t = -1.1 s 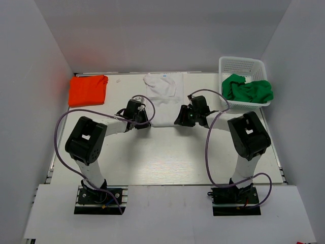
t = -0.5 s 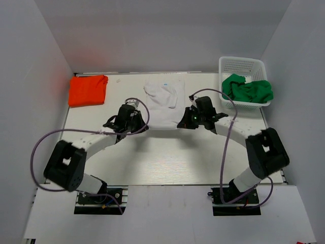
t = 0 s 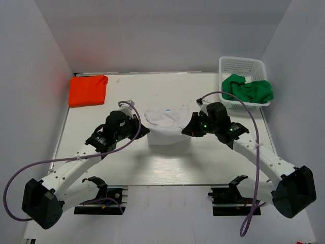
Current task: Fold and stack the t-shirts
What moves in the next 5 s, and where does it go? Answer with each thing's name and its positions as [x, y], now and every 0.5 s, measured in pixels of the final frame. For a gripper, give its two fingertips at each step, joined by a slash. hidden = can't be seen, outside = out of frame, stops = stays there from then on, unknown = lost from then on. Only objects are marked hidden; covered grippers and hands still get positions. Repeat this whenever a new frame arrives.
white t-shirt: [168, 126] [168, 122] [169, 119] [166, 115] [166, 114] [165, 113] [152, 104] [125, 94] [108, 85] [100, 82] [93, 89]
robot's left gripper: [149, 130]/[149, 130] [148, 109]/[148, 109] [150, 103]/[150, 103] [136, 100]/[150, 95] [141, 115]/[153, 111] [151, 114]/[151, 114] [143, 96]/[143, 96] [115, 82]/[115, 82] [98, 72]/[98, 72] [89, 72]/[89, 72] [73, 84]/[88, 87]
robot's right gripper: [182, 131]/[182, 131] [183, 113]/[183, 113] [182, 106]/[182, 106] [174, 97]/[185, 101] [178, 107]/[189, 111] [179, 106]/[190, 110] [180, 107]/[191, 110] [181, 105]/[193, 108] [182, 105]/[194, 107] [182, 105]/[194, 107] [181, 101]/[194, 104]

